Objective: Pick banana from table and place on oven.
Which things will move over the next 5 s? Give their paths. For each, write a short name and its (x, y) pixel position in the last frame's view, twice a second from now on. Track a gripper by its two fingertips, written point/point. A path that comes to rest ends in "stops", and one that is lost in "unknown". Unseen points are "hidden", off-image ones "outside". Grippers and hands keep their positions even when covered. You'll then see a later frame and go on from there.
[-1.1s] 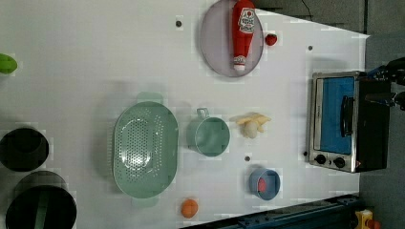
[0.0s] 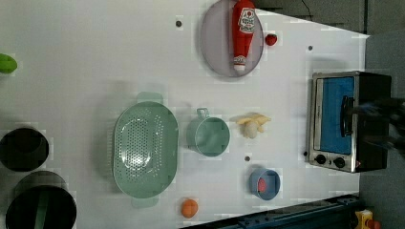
peeled toy banana: (252, 125) (252, 125) (252, 125) (252, 126) (258, 125) (268, 121) (336, 110) (396, 106) (401, 123) (396, 126) (389, 113)
black robot gripper: (349, 111)/(363, 139) (274, 122)/(292, 142) (261, 111)/(276, 131) (246, 122)/(258, 137) (244, 125)/(253, 135) (256, 118)/(262, 125) (324, 103)/(329, 114) (385, 96)/(387, 107) (391, 116)/(393, 125) (385, 124)/(388, 130) (378, 118)/(380, 119)

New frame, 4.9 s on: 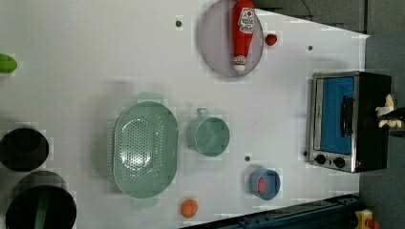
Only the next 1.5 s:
black robot gripper: (378, 118)/(380, 119) outside outside (377, 90)/(377, 118)

